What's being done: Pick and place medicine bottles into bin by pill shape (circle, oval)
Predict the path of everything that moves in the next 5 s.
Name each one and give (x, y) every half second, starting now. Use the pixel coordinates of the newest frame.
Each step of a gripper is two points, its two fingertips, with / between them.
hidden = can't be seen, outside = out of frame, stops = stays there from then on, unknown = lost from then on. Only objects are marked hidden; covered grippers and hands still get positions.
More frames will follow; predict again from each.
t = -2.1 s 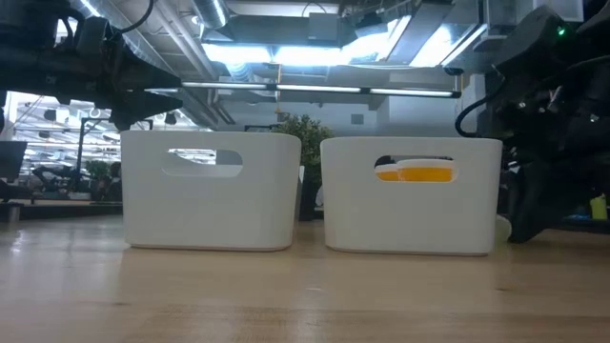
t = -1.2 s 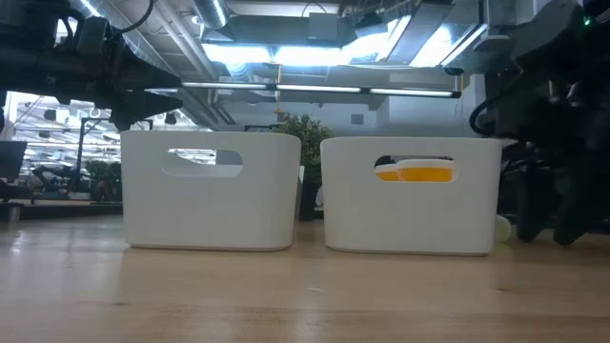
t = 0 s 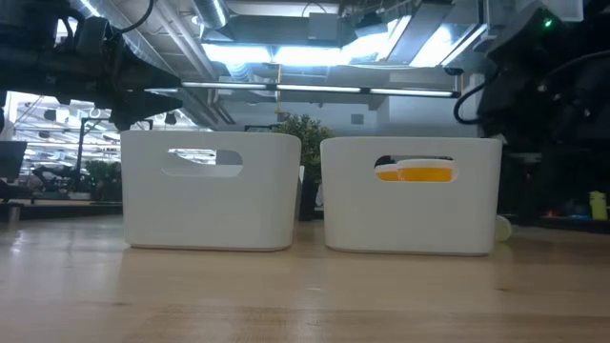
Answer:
pale yellow medicine bottle: (496, 229) (496, 229) (491, 229) (518, 212) hidden hidden hidden hidden hidden hidden hidden
robot's right gripper: (500, 191)/(458, 183) (507, 215)/(460, 207) (491, 211)/(470, 208) (524, 197)/(507, 198) outside outside outside outside outside outside outside

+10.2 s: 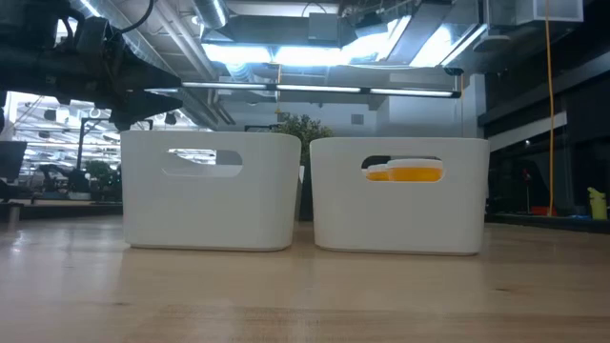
pale yellow medicine bottle: hidden hidden hidden (391, 97) (251, 129) (244, 163) hidden hidden hidden hidden hidden
robot's right gripper: outside outside outside (388, 43)/(389, 51) (237, 93)/(245, 96) (242, 140)/(249, 141) (246, 154)/(253, 154) (243, 162)/(250, 162) (241, 164)/(253, 163) (252, 99)/(263, 104) (336, 6)/(332, 11)

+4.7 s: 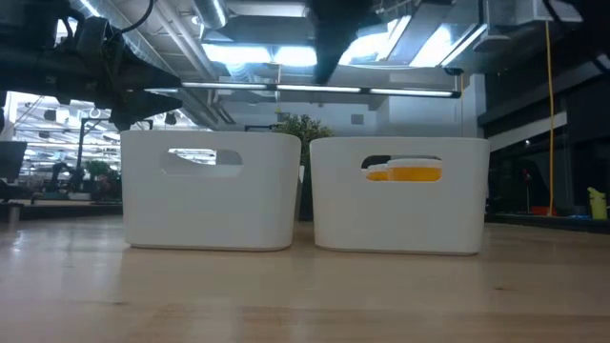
robot's right gripper: (308, 71)/(310, 71) outside/(365, 1) (421, 39)/(418, 46) (419, 106)/(425, 109) (405, 144)/(407, 144) (426, 158)/(423, 157) (437, 189)/(426, 182) (423, 197)/(411, 189) (434, 203)/(423, 197) (445, 209)/(441, 207) (446, 202)/(446, 203)

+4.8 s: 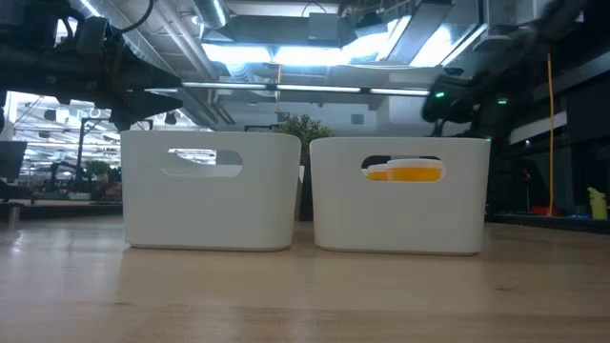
robot's right gripper: (441, 203)/(440, 203) (446, 206)/(448, 206) (451, 208)/(455, 207) (456, 209)/(461, 208) (452, 204)/(459, 203) (444, 201)/(450, 198) (427, 204)/(435, 199) (429, 201)/(433, 200) (409, 153)/(413, 151) (380, 100)/(380, 100) (355, 98)/(354, 98)

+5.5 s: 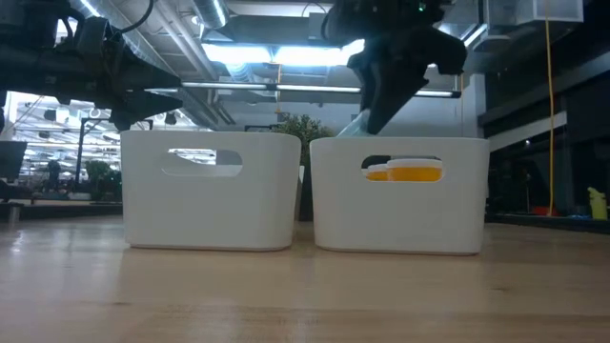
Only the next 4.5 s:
light blue medicine bottle: (355, 132) (321, 109) (316, 125) (308, 129) (295, 130) (280, 113) (257, 116) (268, 127) hidden hidden
robot's right gripper: (365, 110)/(359, 108) (339, 90)/(331, 87) (331, 106)/(322, 101) (324, 105)/(313, 99) (308, 116)/(295, 106) (299, 88)/(285, 76) (268, 99)/(251, 85) (278, 110)/(256, 98) (280, 135)/(258, 127) (280, 145)/(255, 137)

